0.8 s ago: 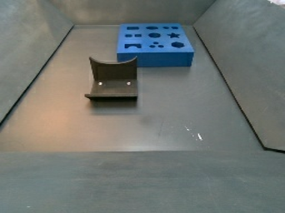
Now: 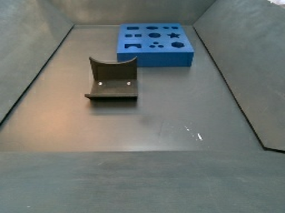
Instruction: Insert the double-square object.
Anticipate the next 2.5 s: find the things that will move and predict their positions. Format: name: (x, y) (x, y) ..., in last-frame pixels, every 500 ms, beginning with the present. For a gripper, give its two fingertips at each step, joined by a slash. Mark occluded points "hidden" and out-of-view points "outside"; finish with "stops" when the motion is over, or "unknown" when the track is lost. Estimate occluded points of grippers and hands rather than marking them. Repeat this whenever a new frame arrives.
purple double-square peg: hidden (142, 4) (139, 7) (135, 14) (132, 18) (132, 23)
robot gripper: outside outside (127, 4)/(148, 2) (124, 13)/(144, 11) (122, 18)/(142, 16) (122, 24)/(141, 22)

